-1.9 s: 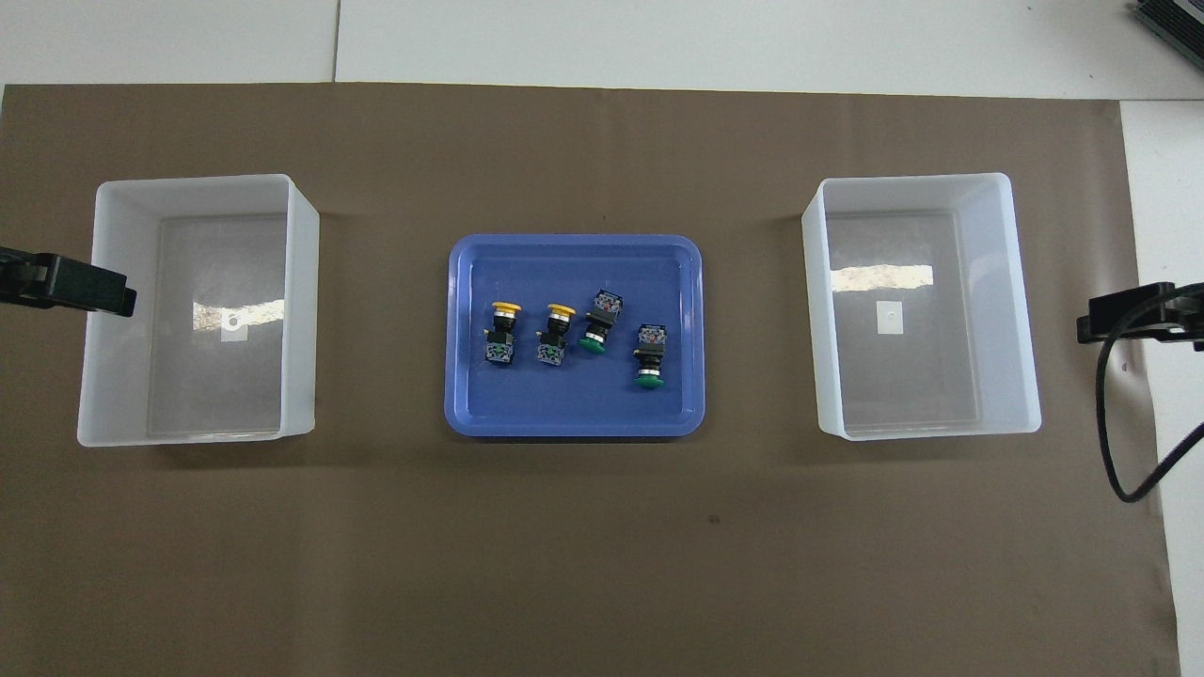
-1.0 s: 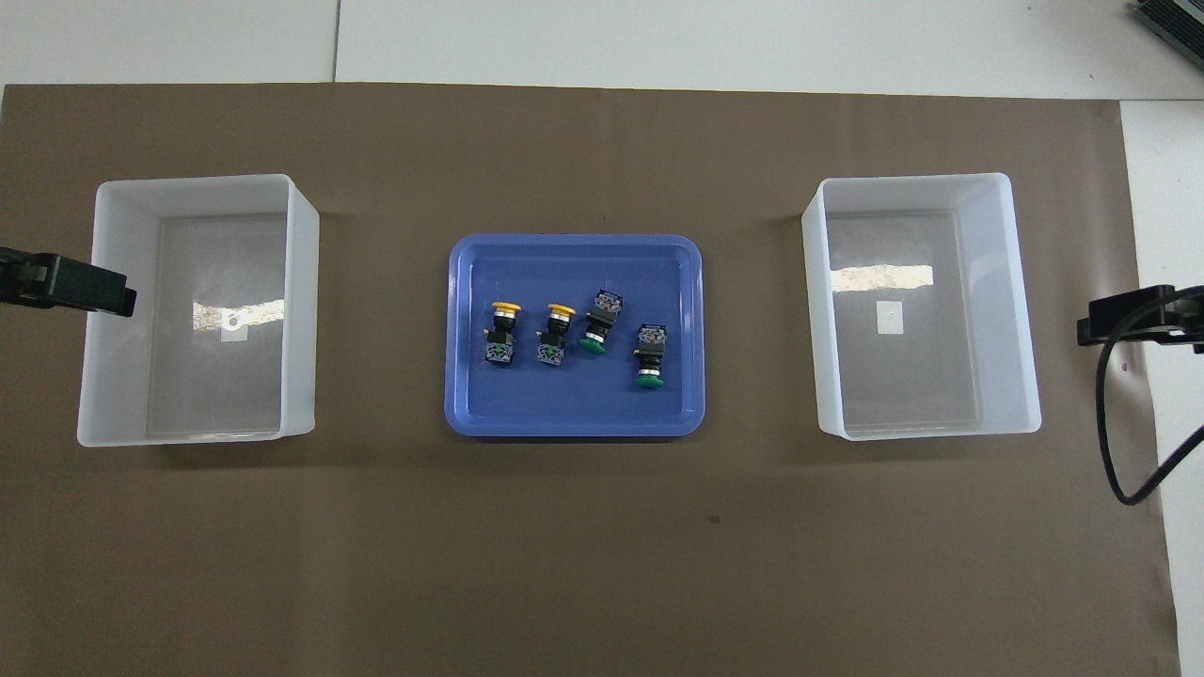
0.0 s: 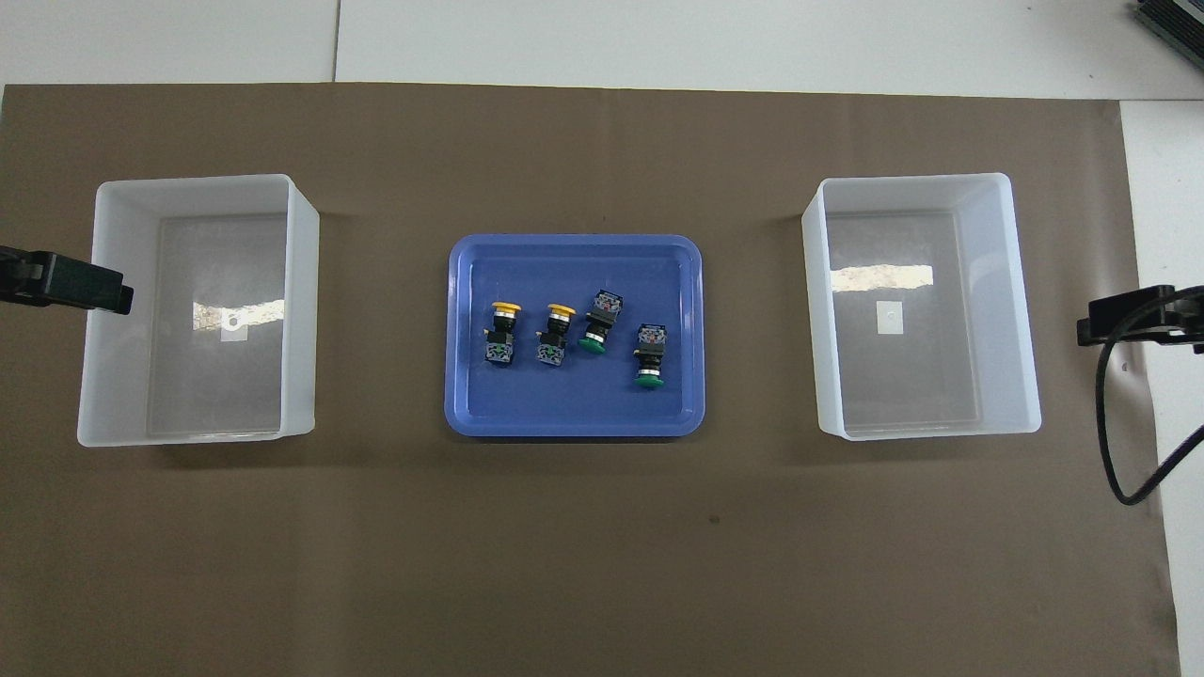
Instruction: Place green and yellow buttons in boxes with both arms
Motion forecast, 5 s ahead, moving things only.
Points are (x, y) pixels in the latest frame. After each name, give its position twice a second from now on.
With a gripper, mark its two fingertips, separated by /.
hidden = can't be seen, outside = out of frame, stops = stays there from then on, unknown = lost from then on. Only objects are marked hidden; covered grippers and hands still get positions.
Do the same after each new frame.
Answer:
robot's left gripper: (117, 298)/(6, 288) (129, 304)/(19, 292) (133, 308)/(23, 296) (184, 304)/(78, 286) (378, 327)/(290, 309) (482, 328)/(407, 314) (527, 334)/(459, 322) (555, 338)/(492, 326) (548, 332)/(485, 321) (530, 315)/(467, 308) (521, 320)/(496, 319)

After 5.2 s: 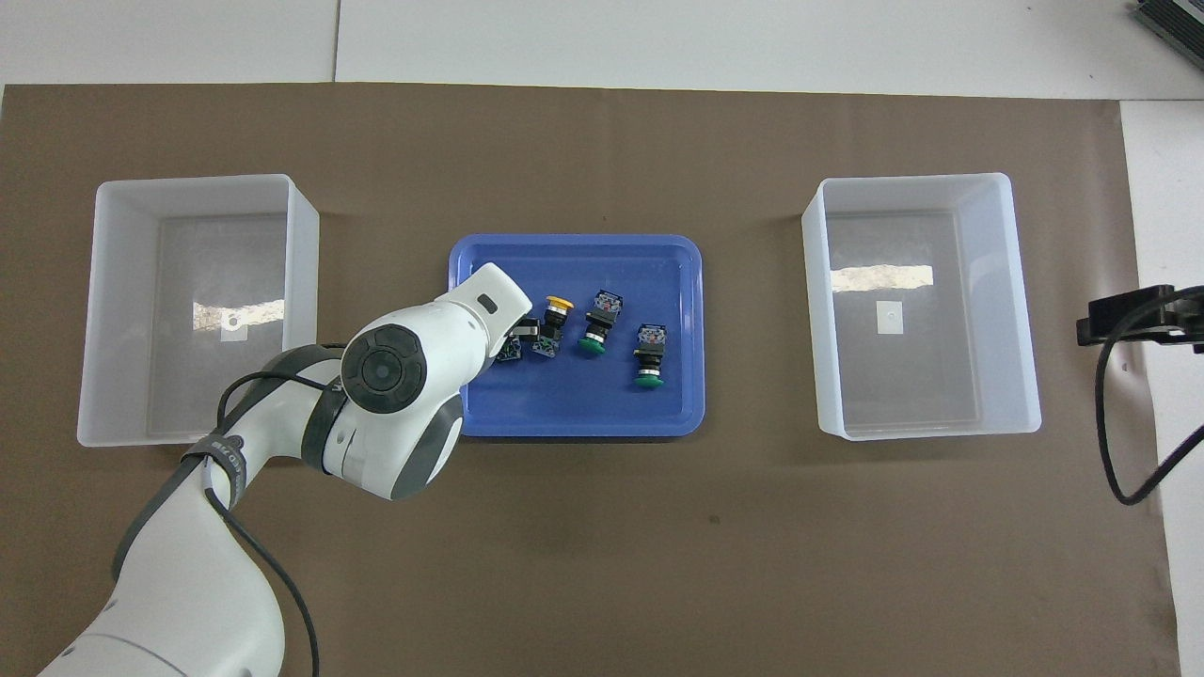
yellow button: (508, 331) (392, 278) (252, 245) (176, 257) (196, 291) (216, 302) (226, 303) (226, 303) hidden (226, 303) (226, 303)
green button: (651, 355) (651, 355) (651, 355) (651, 355) hidden hidden hidden hidden (752, 300) (928, 256) (953, 274)
robot's left gripper: (517, 316)/(494, 315) (401, 262)/(374, 262) (264, 226)/(235, 224) (190, 241)/(163, 238) (214, 279)/(189, 275) (228, 290)/(203, 286) (219, 255)/(149, 242) (286, 213)/(212, 209) (454, 262)/(384, 253) (557, 332)/(494, 314) (559, 340)/(529, 331)
robot's right gripper: (1198, 339)/(1088, 332) (1142, 321)/(1041, 308) (904, 272)/(816, 261) (717, 284)/(644, 280) (689, 331)/(622, 335) (689, 353)/(631, 357) (672, 356)/(626, 361) (664, 356)/(641, 357) (756, 316)/(728, 314) (979, 268)/(949, 268) (962, 283)/(936, 284)

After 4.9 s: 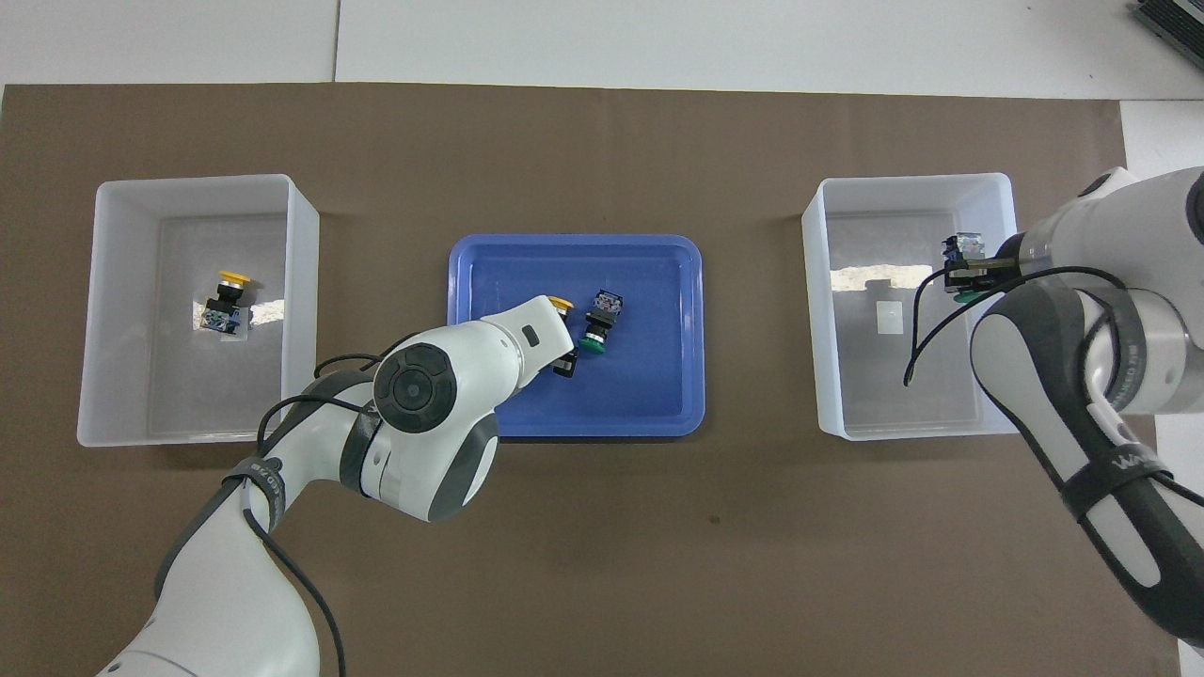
yellow button: (551, 327) (519, 300) (361, 248) (252, 233) (178, 253) (188, 298) (210, 313) (234, 314) (256, 316) stops
green button: (600, 322) (600, 322) (600, 322) (600, 322) (600, 322) (600, 322) hidden hidden hidden (790, 262) (897, 293)
green button: (965, 269) (921, 286) (901, 296) (899, 297) hidden (899, 297) (899, 297) (899, 297) (899, 297) hidden (899, 297)
robot's left gripper: (566, 343)/(520, 329) (534, 318)/(507, 312) (373, 263)/(342, 263) (253, 244)/(220, 244) (179, 269)/(147, 267) (191, 308)/(161, 309) (216, 335)/(186, 338) (252, 319)/(223, 322) (257, 317)/(215, 322) (229, 295)/(153, 296) (201, 274)/(113, 270)
robot's right gripper: (980, 282)/(954, 282) (933, 298)/(909, 298) (931, 304)/(888, 303) (930, 262)/(857, 255) (779, 280)/(710, 252) (659, 313)/(599, 279) (634, 333)/(575, 308) (617, 331)/(591, 320) (644, 309)/(617, 297) (809, 265)/(776, 256) (913, 296)/(881, 298)

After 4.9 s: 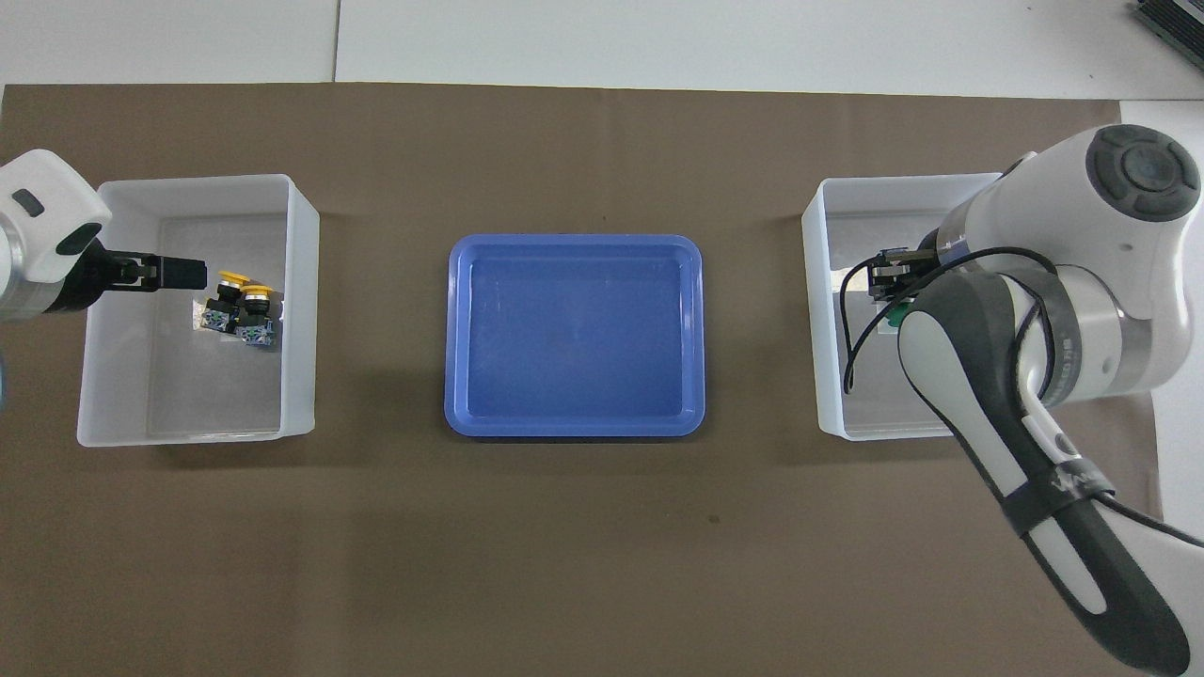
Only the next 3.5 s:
green button: (899, 290) (884, 320) (875, 329) stops
robot's left gripper: (197, 274)/(110, 271) (183, 259)/(82, 248) (163, 230)/(59, 219) (161, 236)/(57, 225) (155, 238)/(51, 227) (127, 241)/(21, 234) (112, 266)/(5, 261) (153, 297)/(46, 285)
robot's right gripper: (912, 291)/(880, 292) (899, 324)/(870, 326) (920, 320)/(861, 325) (974, 276)/(896, 277) (1092, 275)/(995, 272) (1184, 311)/(1077, 302) stops

